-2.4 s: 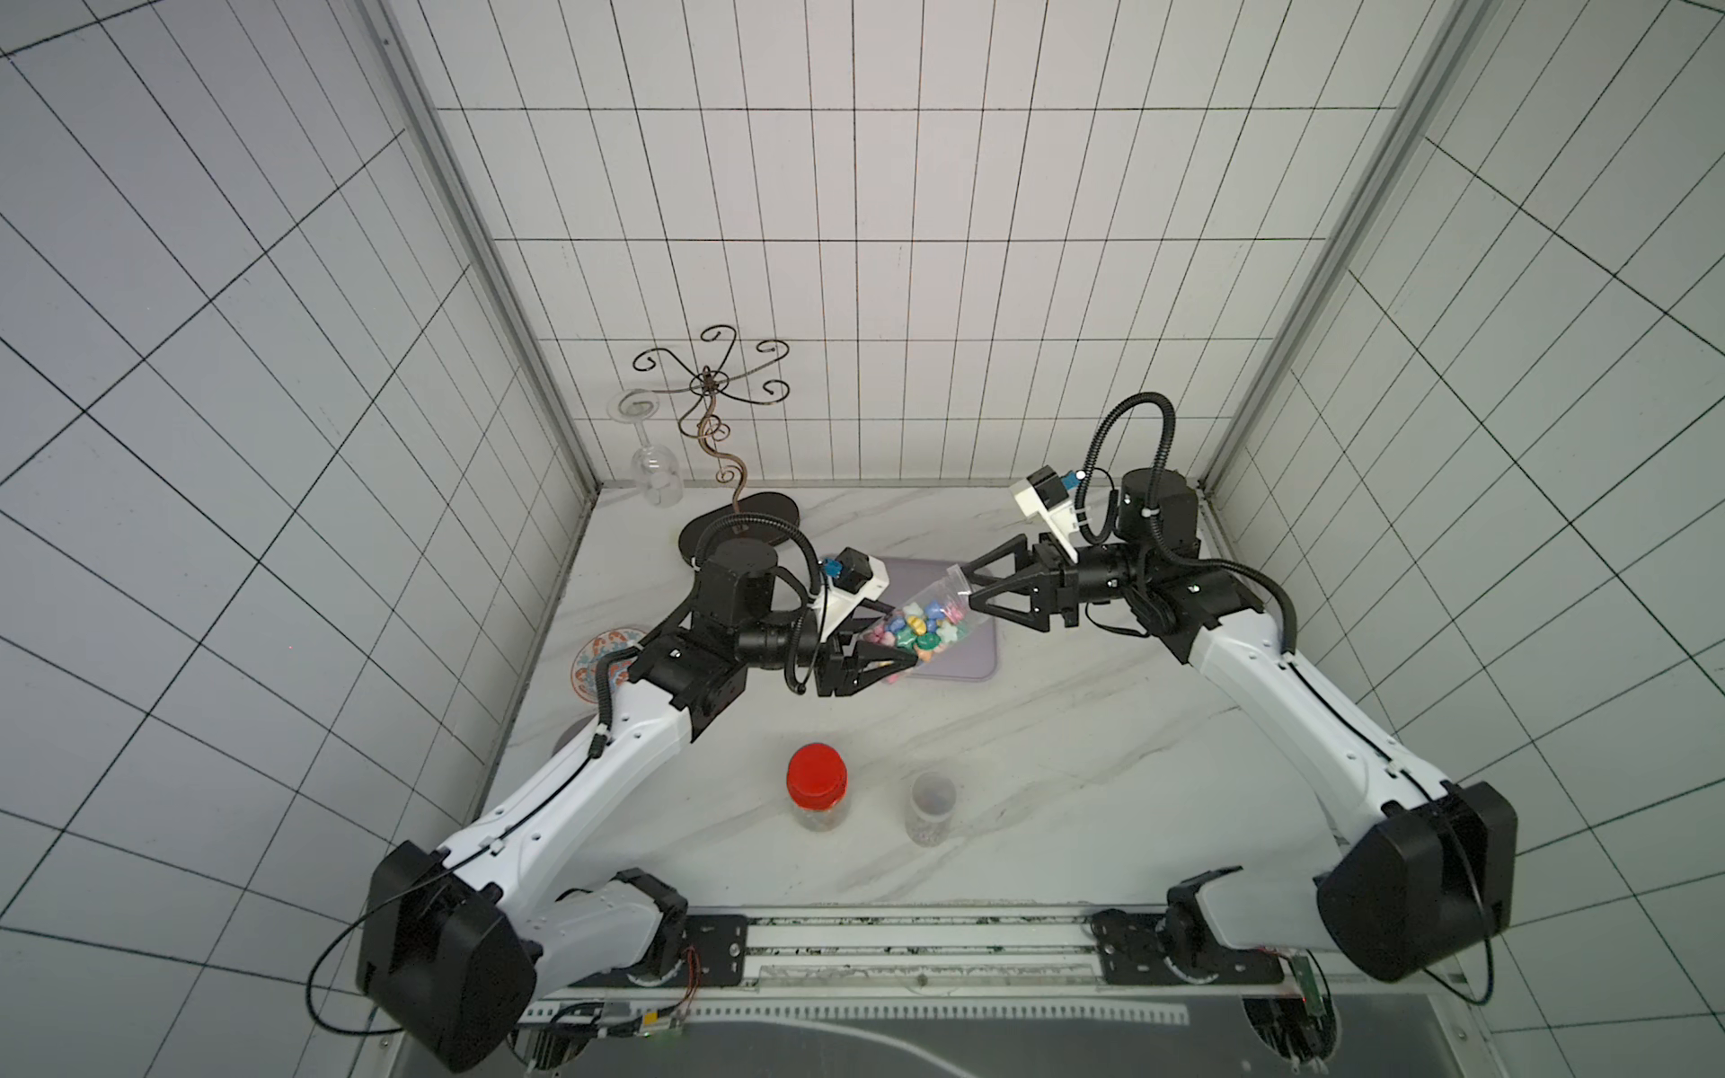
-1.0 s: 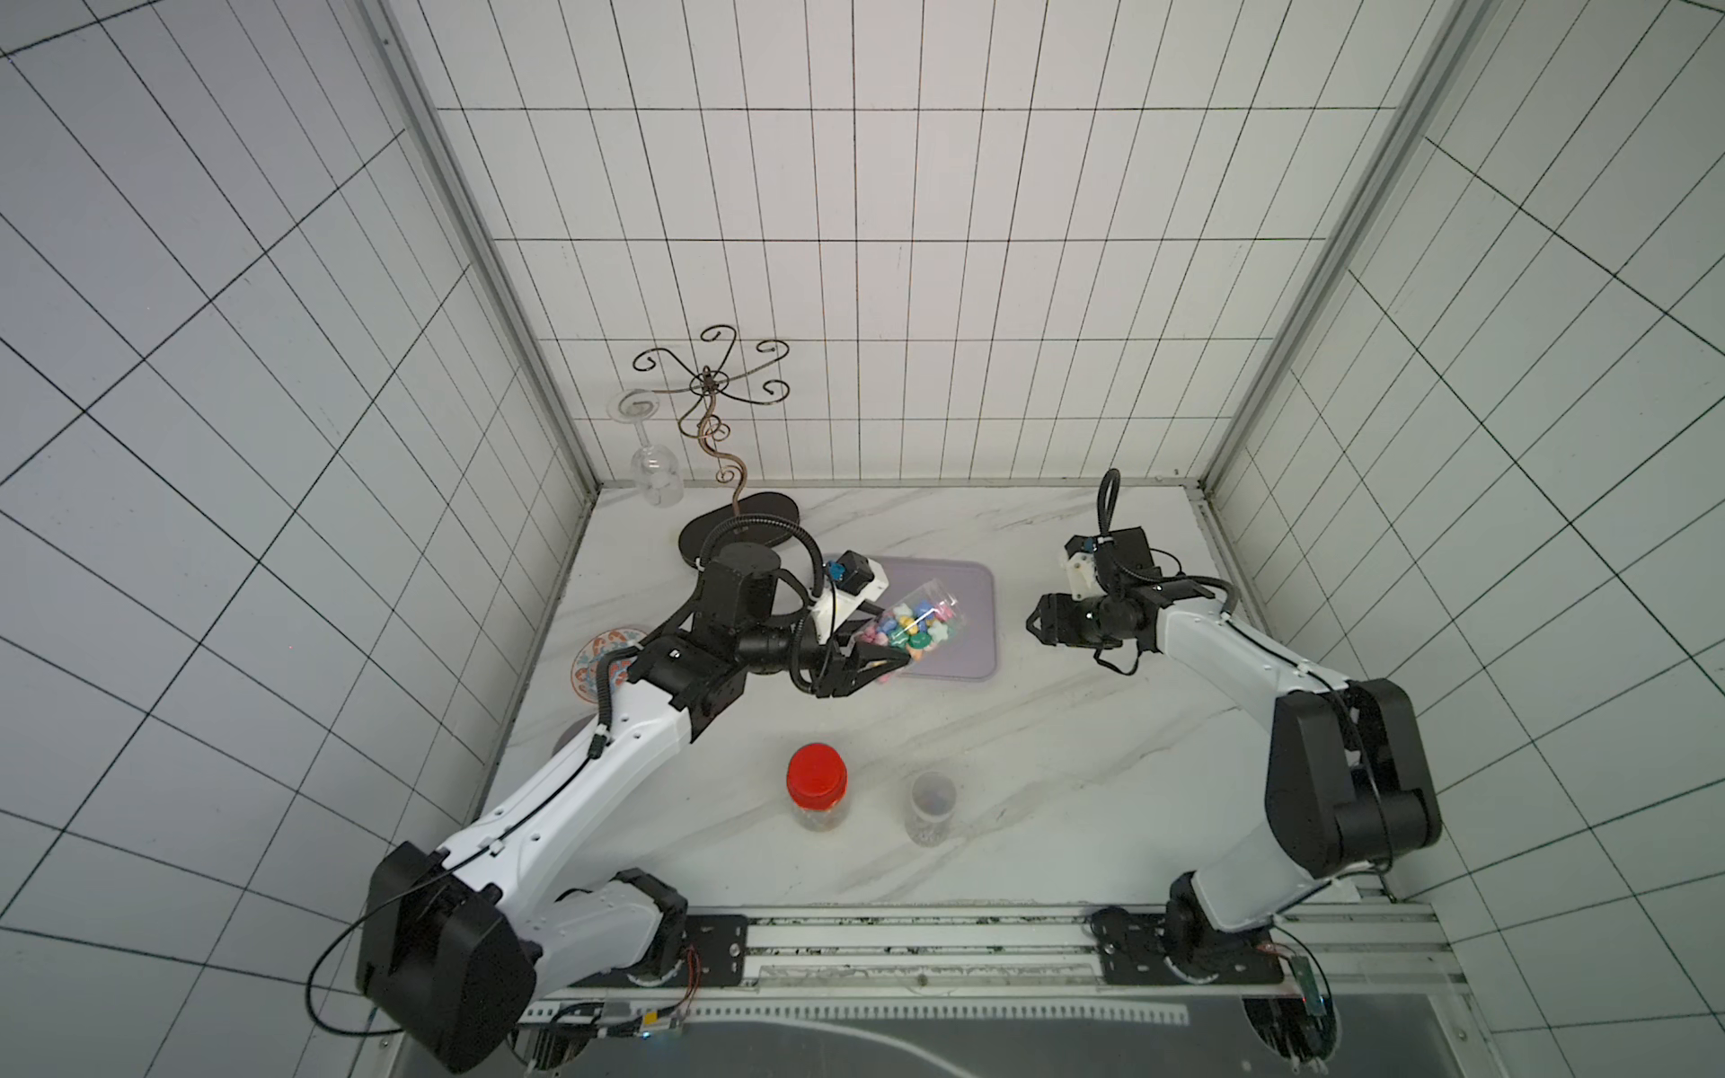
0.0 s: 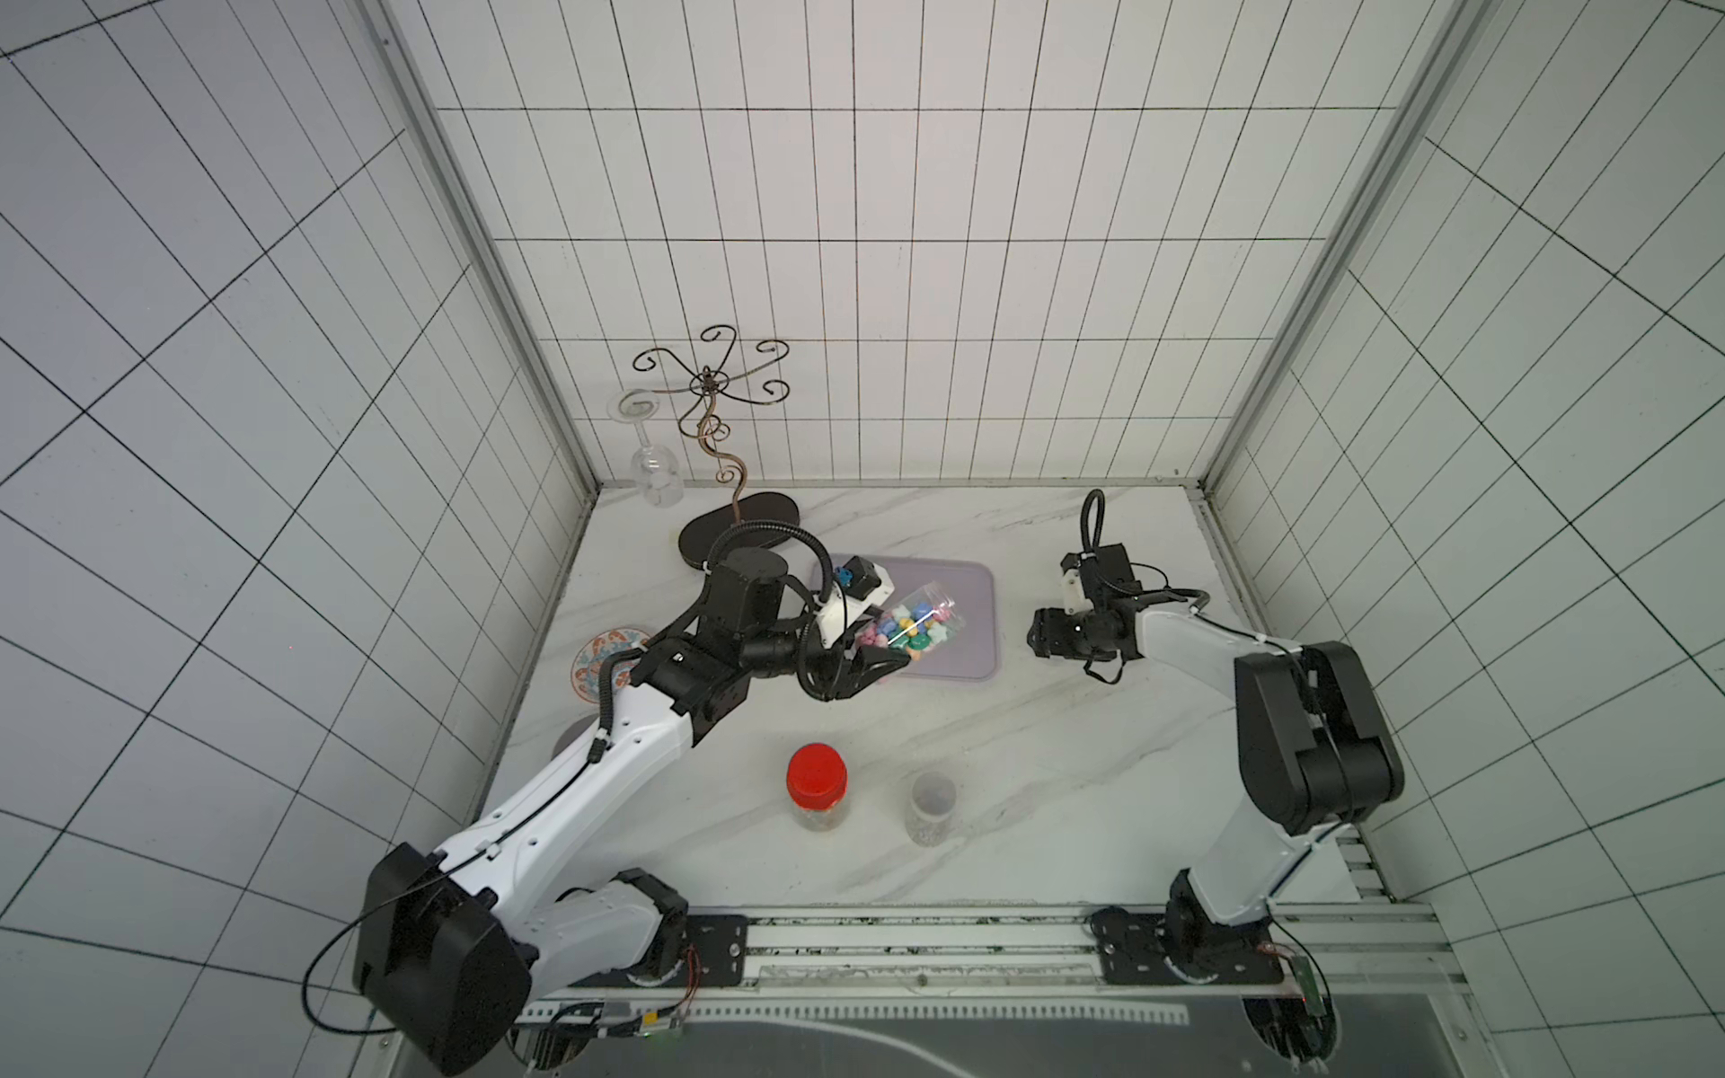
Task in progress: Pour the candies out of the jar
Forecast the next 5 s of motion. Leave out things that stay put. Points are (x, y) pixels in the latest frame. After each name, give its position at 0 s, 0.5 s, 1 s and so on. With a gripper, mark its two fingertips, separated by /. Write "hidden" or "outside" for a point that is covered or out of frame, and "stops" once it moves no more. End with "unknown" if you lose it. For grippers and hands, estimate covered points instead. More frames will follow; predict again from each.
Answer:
clear plastic jar: (914, 623) (910, 623) (906, 623) (903, 623) (897, 621) (892, 620) (885, 618) (883, 607) stops
robot's left gripper: (889, 621)/(907, 659) (889, 622)/(907, 659) (882, 628)/(902, 661) (877, 624)/(899, 656) (879, 618)/(901, 647) (870, 631)/(893, 657) (861, 634)/(884, 659) (853, 623)/(879, 646) (849, 611)/(876, 635) (839, 620)/(865, 644) (838, 626)/(865, 651)

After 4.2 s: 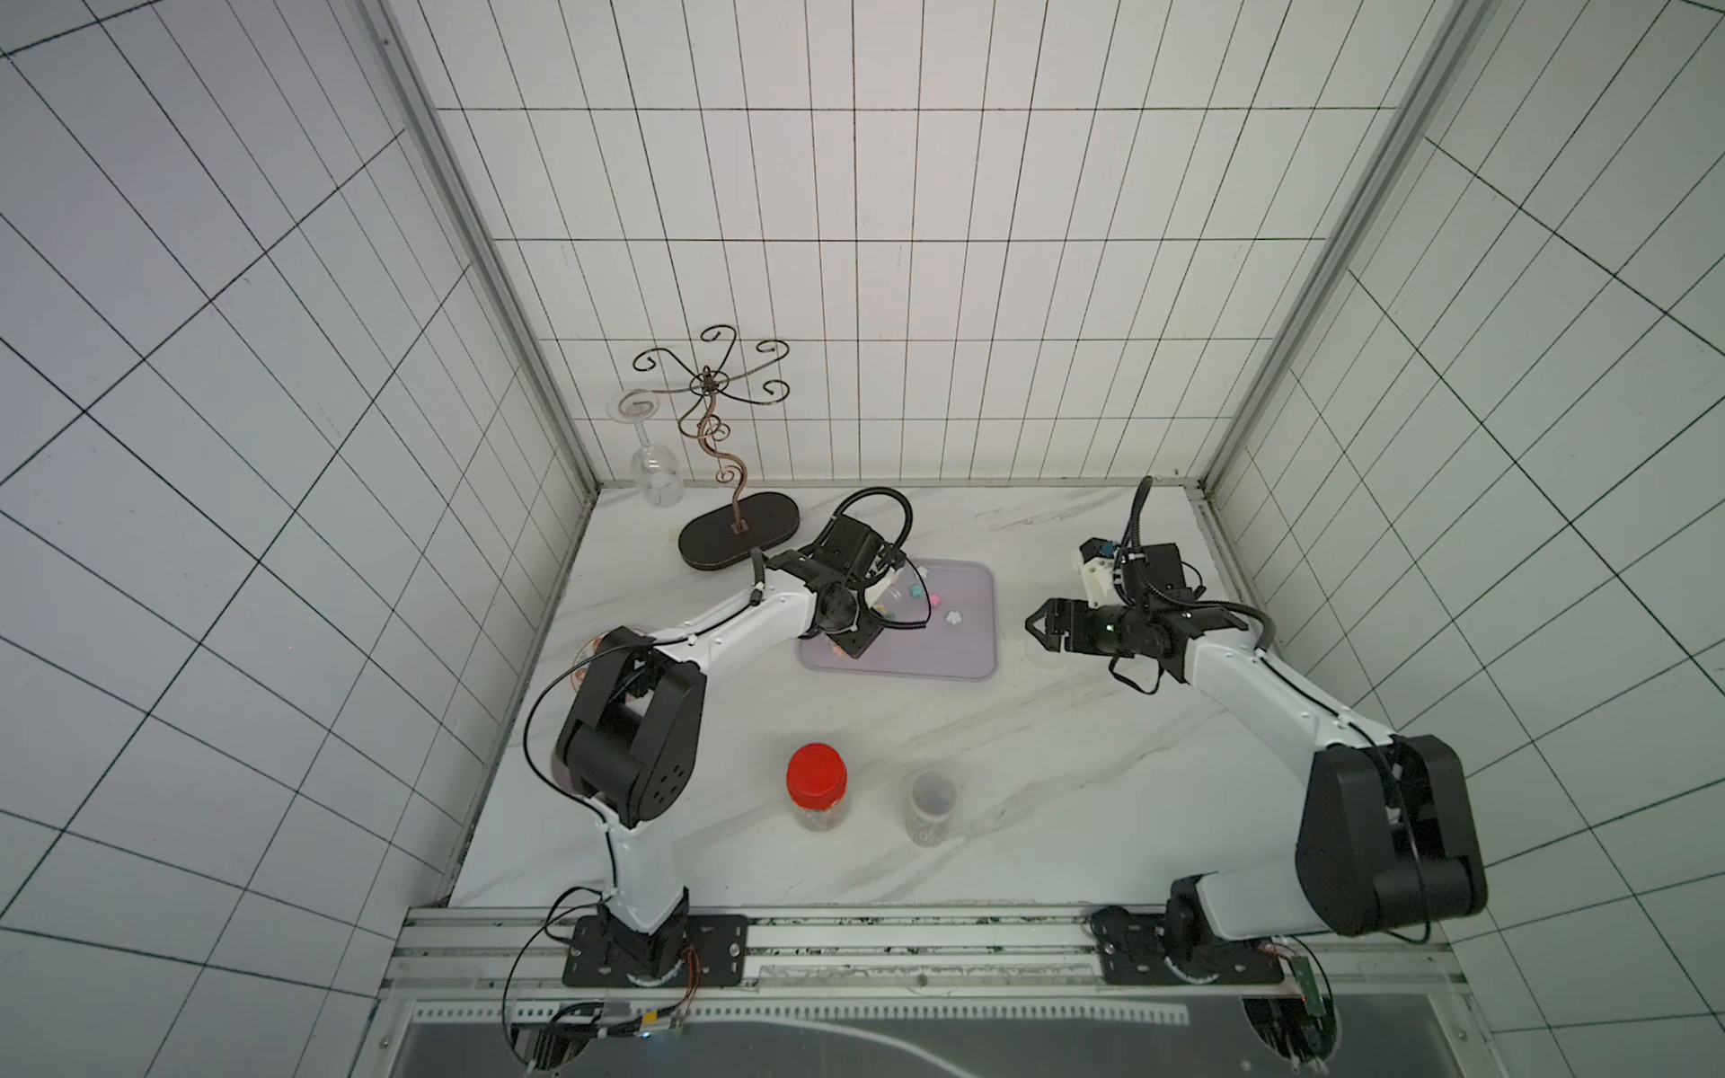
clear plastic jar: (884, 598) (884, 599) (884, 600) (884, 601) (889, 606) hidden hidden (876, 611) (920, 620) stops
robot's left gripper: (845, 616)/(871, 639) (842, 622)/(868, 646) (837, 627)/(863, 652) (834, 624)/(860, 649) (823, 622)/(848, 650) (820, 618)/(843, 649) (821, 619)/(845, 649) (850, 605)/(875, 636) (901, 625)/(914, 660) stops
robot's right gripper: (1028, 624)/(1069, 628) (1028, 625)/(1069, 630) (1028, 625)/(1069, 630) (1028, 625)/(1069, 630) (1028, 625)/(1069, 630) (1029, 634)/(1072, 638) (1025, 634)/(1065, 638) (1011, 610)/(1034, 606) (998, 612)/(1008, 603) (974, 631)/(979, 622) (965, 629)/(967, 622)

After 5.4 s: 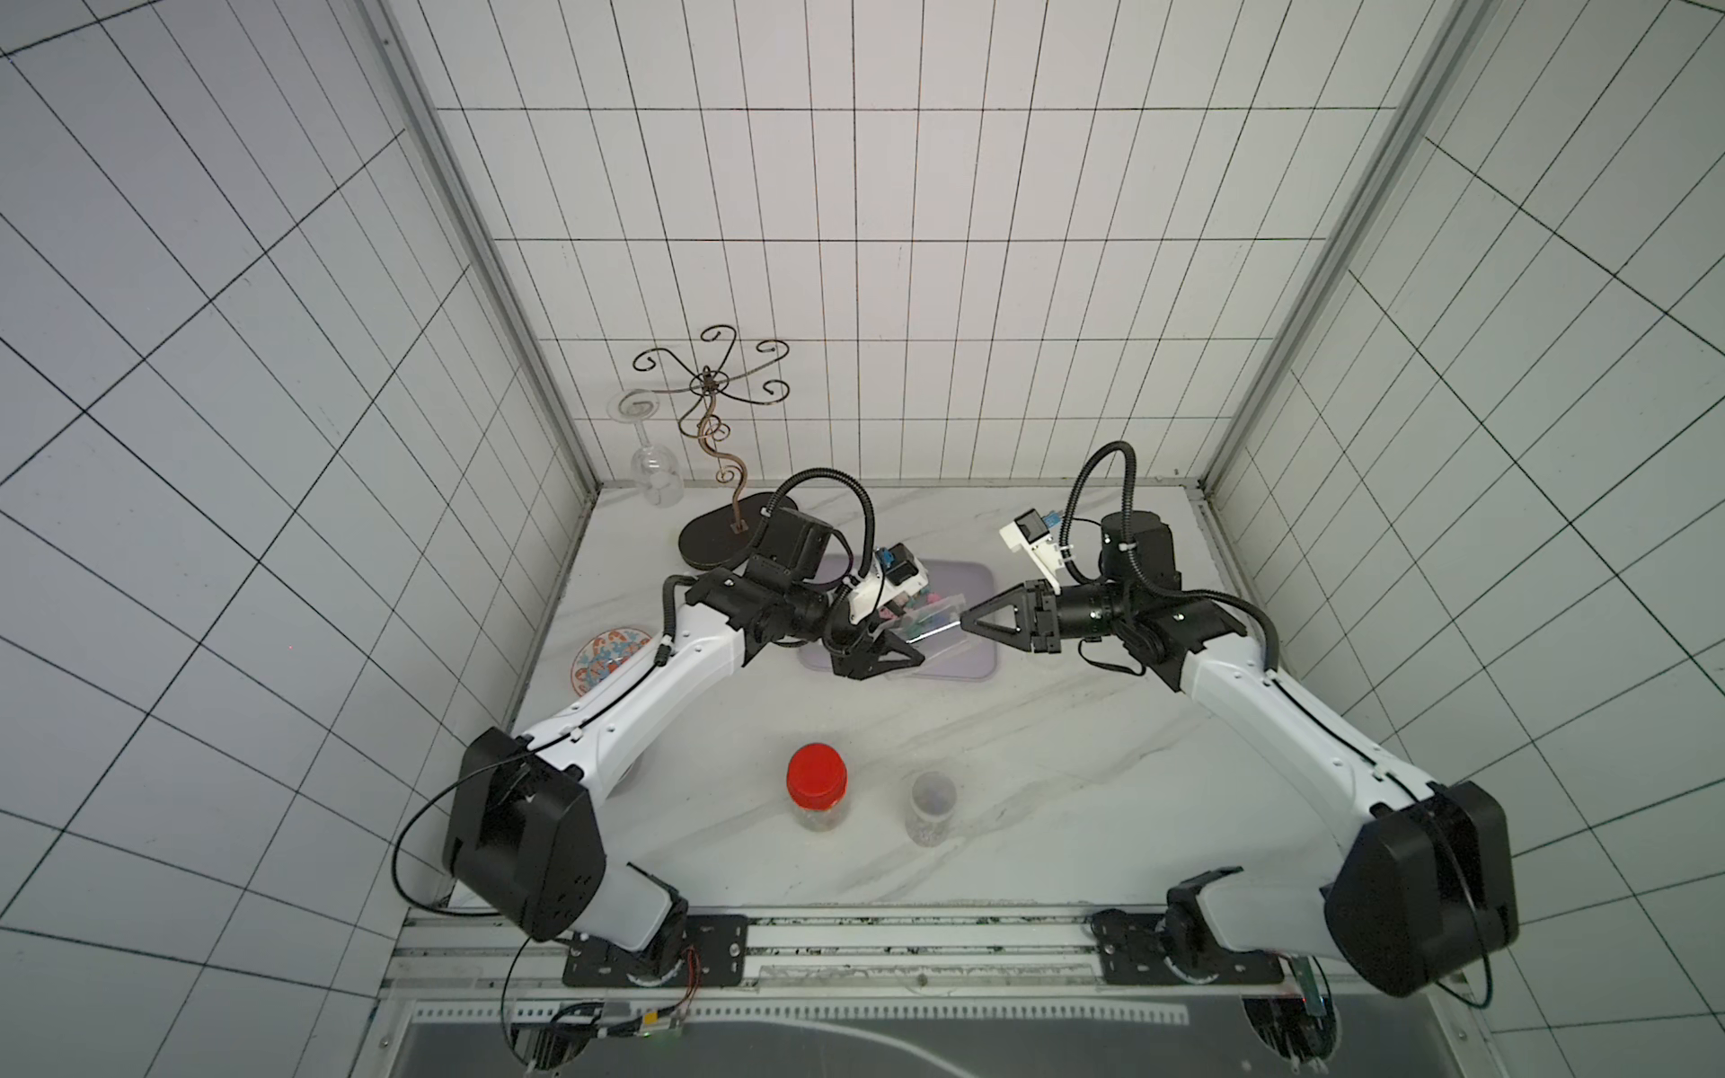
clear plastic jar: (927, 625) (928, 624) (929, 623) (952, 611) (1004, 572) (1022, 577) stops
robot's left gripper: (911, 626)/(921, 661) (912, 621)/(923, 656) (908, 604)/(928, 657) (868, 549)/(908, 602) (833, 520)/(886, 568) (812, 515)/(868, 554) (814, 516)/(868, 555) (815, 516)/(869, 556) (815, 519)/(868, 558) (794, 514)/(852, 546) (787, 553)/(845, 575)
robot's right gripper: (960, 622)/(961, 619) (959, 616)/(960, 616) (959, 612)/(959, 611) (974, 595)/(975, 594) (1011, 553)/(1013, 553) (1016, 551)/(1018, 550) (1022, 554)/(1024, 554) (1014, 558)/(1032, 555) (1010, 526)/(1056, 520) (1025, 520)/(1090, 513) (987, 607)/(1039, 590)

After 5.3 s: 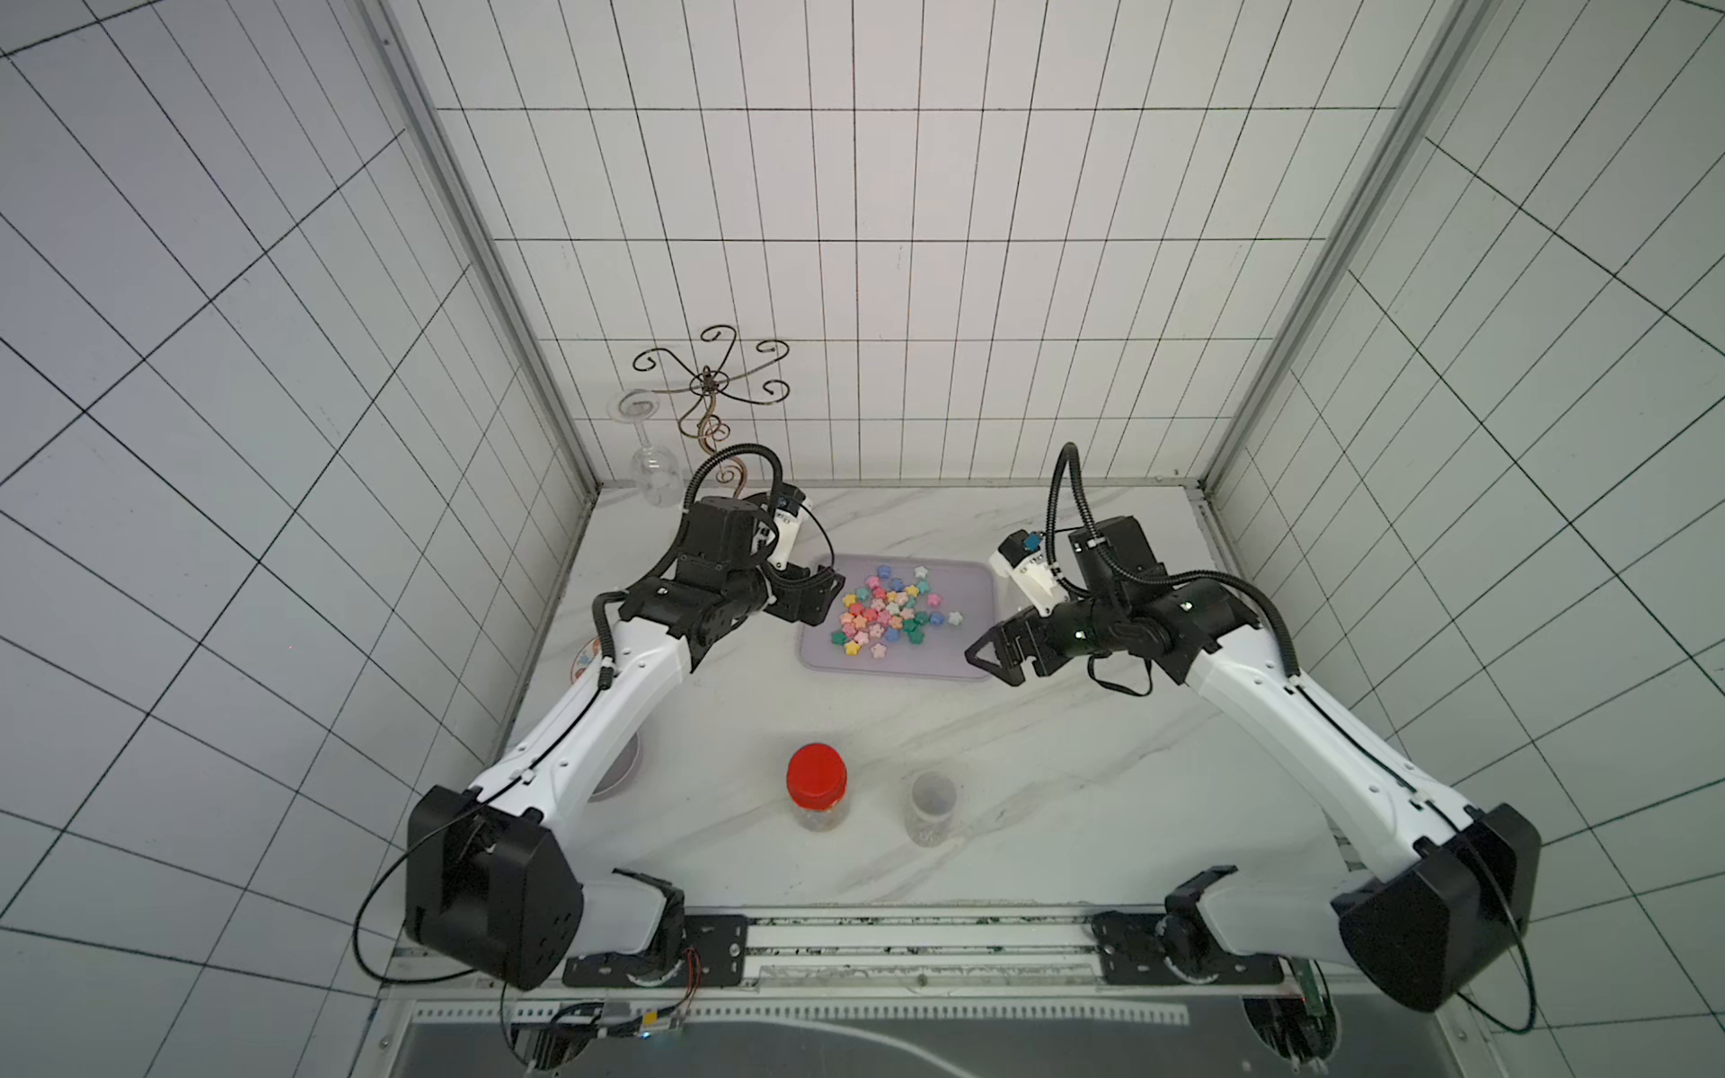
clear jar of swirl lollipops: (930, 806) (930, 806) (930, 806) (930, 806) (930, 806) (930, 806) (935, 803) (986, 730) (959, 664) (930, 609) (919, 598)
robot's left gripper: (783, 560)/(841, 583) (781, 572)/(840, 593) (783, 573)/(841, 595) (785, 577)/(843, 598) (787, 574)/(845, 596) (788, 573)/(845, 595) (788, 574)/(845, 596) (795, 574)/(850, 598) (846, 591)/(880, 633) (890, 605)/(911, 657) (896, 606)/(913, 655)
robot's right gripper: (967, 656)/(1011, 629) (943, 695)/(978, 658) (926, 772)/(959, 726) (918, 805)/(956, 757) (915, 806)/(952, 762) (915, 808)/(946, 771) (921, 799)/(948, 768) (973, 715)/(1003, 697) (980, 612)/(1006, 605) (958, 583)/(974, 580) (955, 565)/(962, 562)

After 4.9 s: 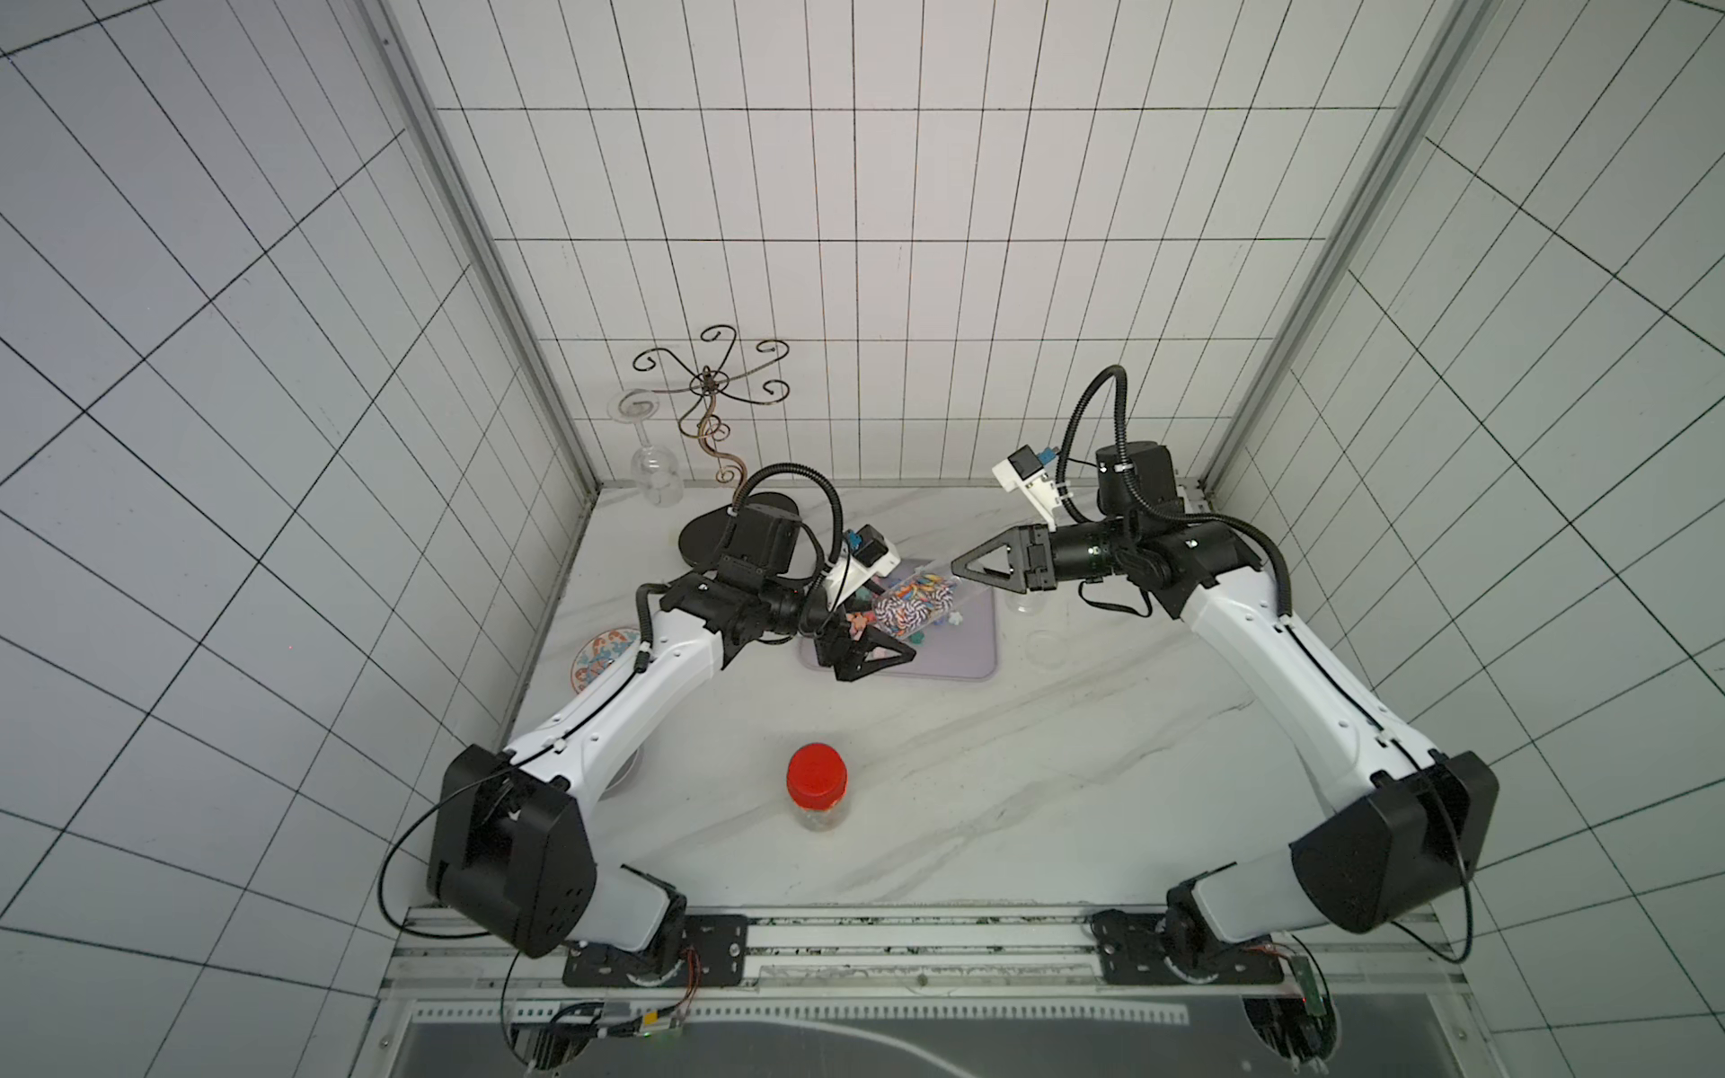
robot's right gripper: (954, 566)/(962, 564) (953, 566)/(959, 564) (945, 568)/(950, 566) (942, 568)/(947, 566) (942, 568)/(947, 566) (948, 559)/(957, 558) (993, 583)/(1002, 598) (981, 603)/(986, 618) (951, 624)/(957, 640) (945, 608)/(949, 619) (942, 606)/(946, 617)

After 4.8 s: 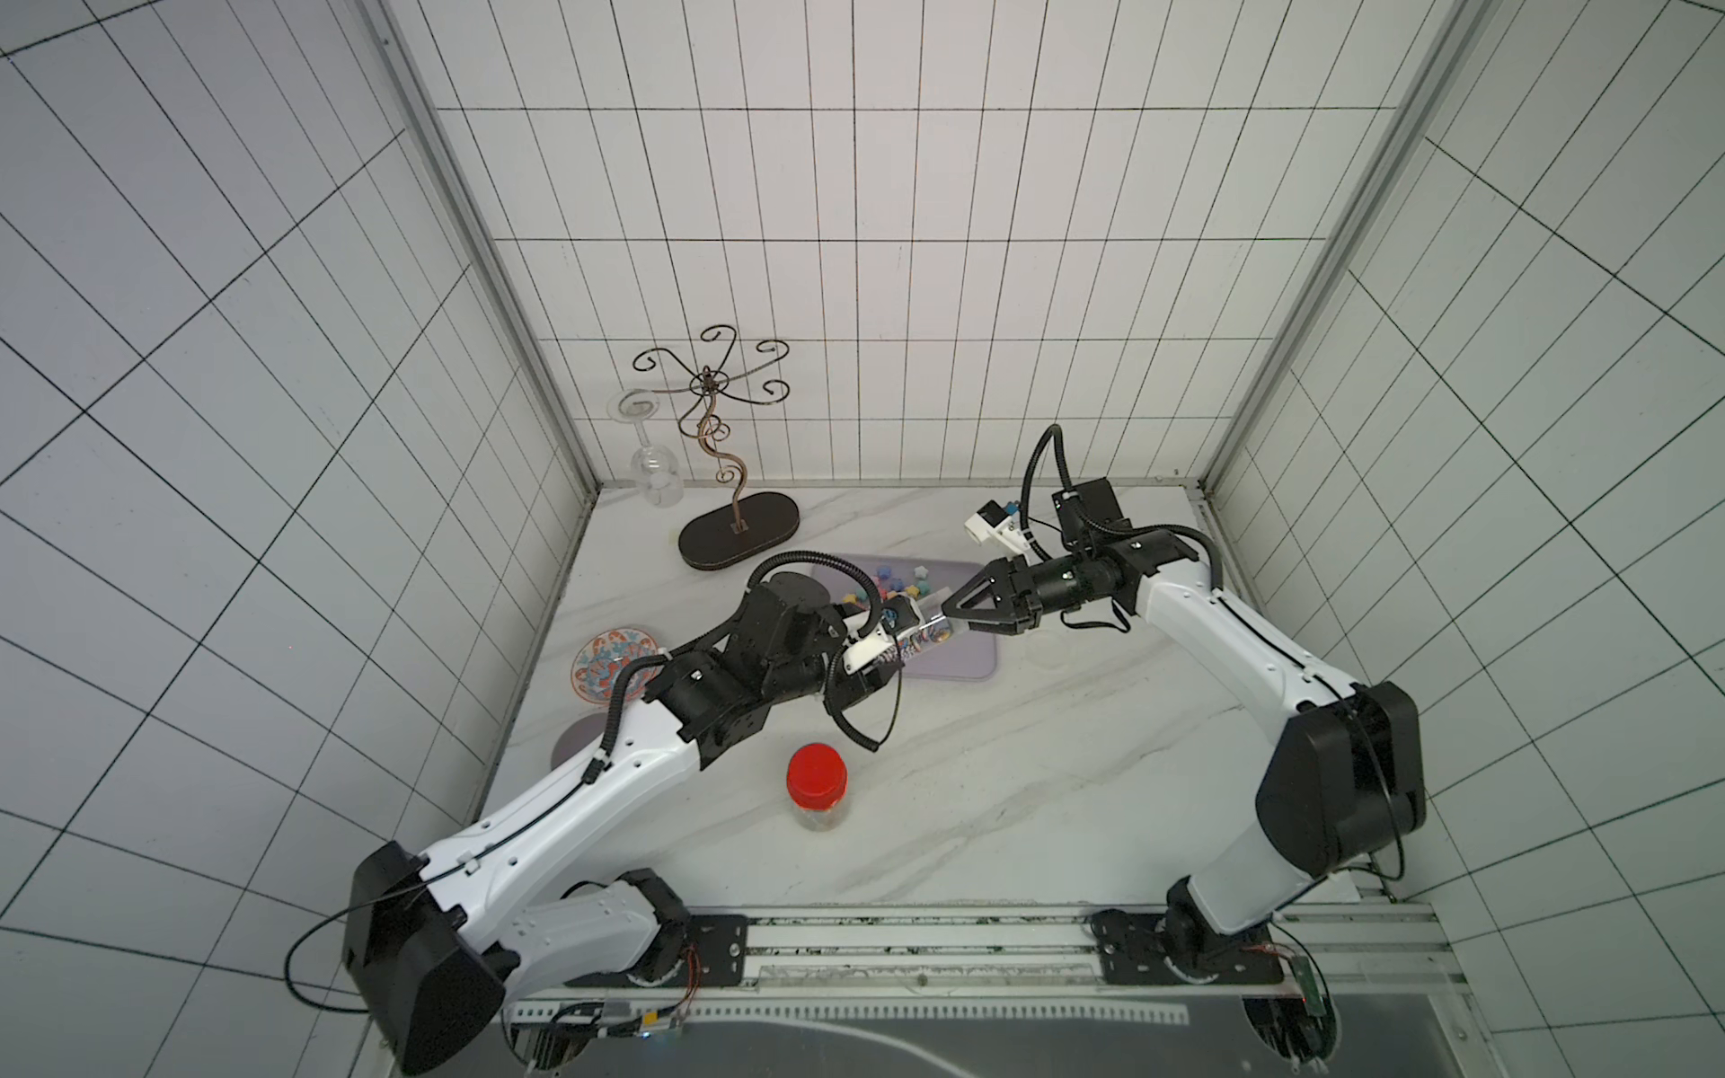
robot's right gripper: (942, 610)/(947, 621) (942, 604)/(947, 614) (947, 602)/(953, 612) (950, 599)/(954, 607) (950, 599)/(955, 606) (964, 595)/(965, 590) (970, 605)/(965, 588) (971, 605)/(963, 582) (984, 574)/(979, 556) (990, 548)/(991, 563) (973, 595)/(978, 616)

